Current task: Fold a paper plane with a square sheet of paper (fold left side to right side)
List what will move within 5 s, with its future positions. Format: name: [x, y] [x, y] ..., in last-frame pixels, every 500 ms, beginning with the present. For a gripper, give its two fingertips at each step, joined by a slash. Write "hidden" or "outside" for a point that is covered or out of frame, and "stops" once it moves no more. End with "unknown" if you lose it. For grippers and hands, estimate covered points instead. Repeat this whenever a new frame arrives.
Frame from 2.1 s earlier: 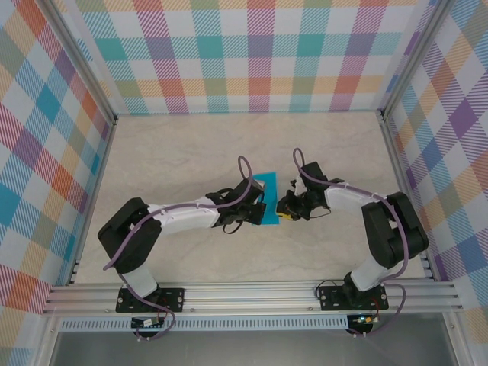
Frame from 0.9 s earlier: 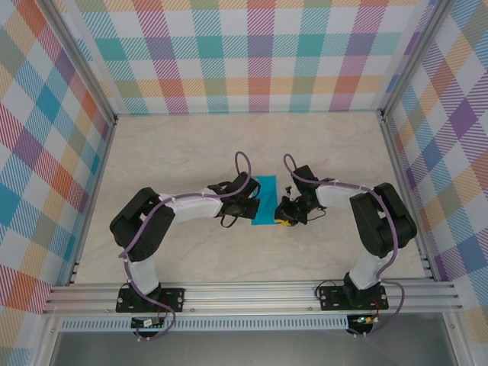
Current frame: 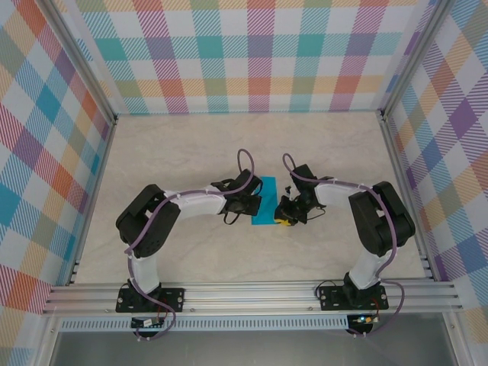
robot's left gripper: [252, 205]/[252, 205] [251, 206]/[251, 206] [252, 205]/[252, 205] [251, 205]/[251, 205] [251, 205]/[251, 205] [251, 205]/[251, 205] [251, 205]/[251, 205] [251, 205]/[251, 205] [251, 205]/[251, 205] [249, 203]/[254, 204] [261, 202]/[267, 203]
robot's right gripper: [275, 221]/[278, 222] [275, 221]/[278, 222] [275, 221]/[278, 222] [275, 221]/[278, 222] [275, 221]/[278, 222] [277, 204]/[279, 206] [264, 194]/[264, 194] [264, 200]/[264, 200] stops

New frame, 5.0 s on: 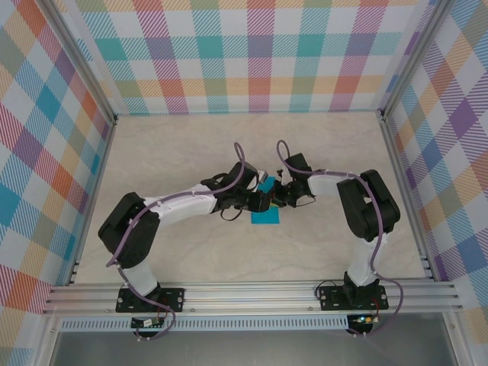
robot's left gripper: [261, 202]/[267, 203] [261, 212]/[267, 213] [258, 214]/[264, 216] [257, 215]/[262, 216] [258, 216]/[261, 216] [258, 216]/[261, 216] [257, 216]/[260, 216] [257, 215]/[260, 216] [257, 216]/[260, 217] [258, 217]/[262, 217] [255, 222]/[259, 223]
robot's right gripper: [267, 202]/[267, 202] [267, 202]/[267, 202] [267, 202]/[267, 203] [268, 202]/[268, 202] [263, 203]/[263, 203] [261, 209]/[261, 209] [267, 206]/[267, 206] [283, 193]/[284, 193] [266, 202]/[266, 202] stops

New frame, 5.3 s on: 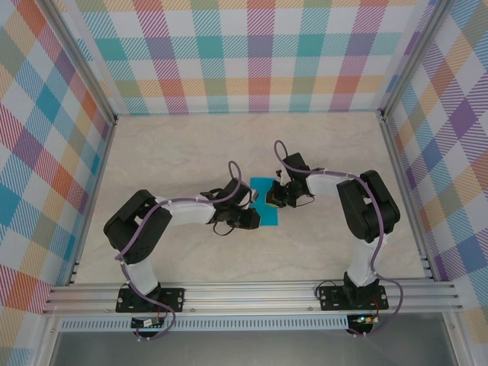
blue paper sheet: [264, 201] [264, 201] [264, 201] [264, 201] [264, 201] [264, 201] [264, 201] [264, 201] [264, 201] [265, 187] [267, 150]
robot's left gripper: [254, 223]/[258, 224] [253, 224]/[256, 224] [257, 216]/[260, 216] [256, 220]/[259, 219] [255, 222]/[258, 221] [247, 228]/[250, 227] [244, 207]/[254, 204] [252, 205]/[256, 203] [251, 204]/[253, 203] [229, 193]/[243, 188] [222, 163]/[232, 157]
robot's right gripper: [267, 203]/[267, 203] [267, 203]/[267, 203] [267, 203]/[267, 203] [268, 203]/[268, 203] [268, 203]/[268, 203] [268, 203]/[268, 203] [262, 185]/[276, 190] [268, 204]/[284, 209] [259, 202]/[269, 207] [261, 198]/[261, 198] [270, 142]/[270, 143]

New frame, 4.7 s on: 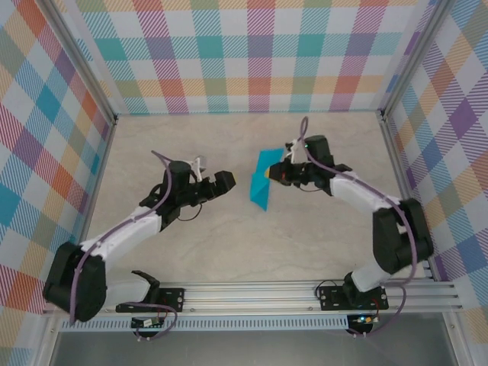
blue paper sheet: [266, 177] [267, 126] [258, 128] [257, 131] [258, 134] [258, 136] [255, 141] [247, 157] [240, 173] [248, 189] [254, 201]
robot's left gripper: [218, 188]/[235, 179] [234, 151]/[238, 148] [253, 154]/[254, 152] [254, 154]/[255, 153] [255, 154]/[255, 154] [257, 157]/[258, 156] [257, 157]/[257, 157] [245, 176]/[245, 176] [233, 190]/[233, 190] [240, 208]/[240, 208] [256, 208]/[266, 216]
robot's right gripper: [266, 176]/[266, 176] [266, 134]/[266, 134] [257, 135]/[257, 135] [256, 138]/[256, 138] [256, 140]/[256, 140] [256, 139]/[256, 139] [259, 141]/[263, 143] [308, 161]/[337, 167] [347, 177]/[382, 186] [360, 181]/[396, 192] [358, 183]/[394, 192]

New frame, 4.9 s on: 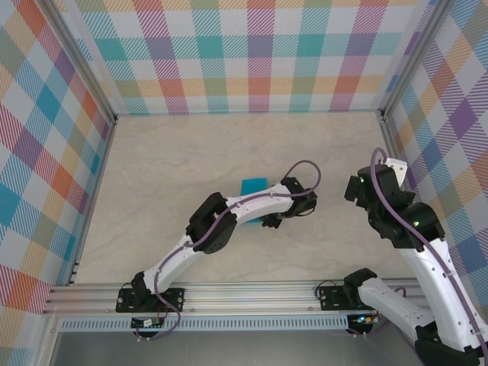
robot's left gripper: [251, 211]/[259, 217] [251, 200]/[269, 205] [225, 200]/[240, 195] [242, 200]/[251, 196] [246, 200]/[247, 200] [246, 200]/[246, 200] [246, 201]/[246, 201] [246, 201]/[246, 201] [235, 203]/[244, 200] [245, 188]/[249, 186] [254, 197]/[256, 196]
robot's right gripper: [359, 182]/[395, 192] [345, 181]/[380, 189] [271, 186]/[291, 193] [262, 187]/[281, 194] [254, 214]/[275, 210] [240, 243]/[256, 224] [237, 232]/[248, 217] [244, 223]/[244, 222] stops

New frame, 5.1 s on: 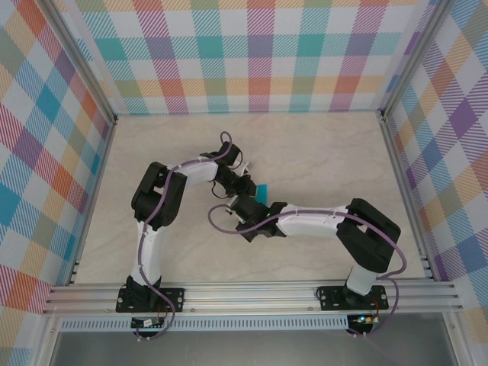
robot's left gripper: [254, 197]/[256, 197] [253, 197]/[256, 197] [253, 198]/[255, 197] [253, 198]/[255, 197] [254, 198]/[255, 197] [254, 198]/[255, 197] [254, 198]/[255, 197] [254, 198]/[255, 198] [253, 197]/[256, 197] [238, 181]/[244, 179] [243, 200]/[245, 200]
robot's right gripper: [245, 223]/[245, 223] [253, 216]/[253, 216] [260, 215]/[260, 215] stops

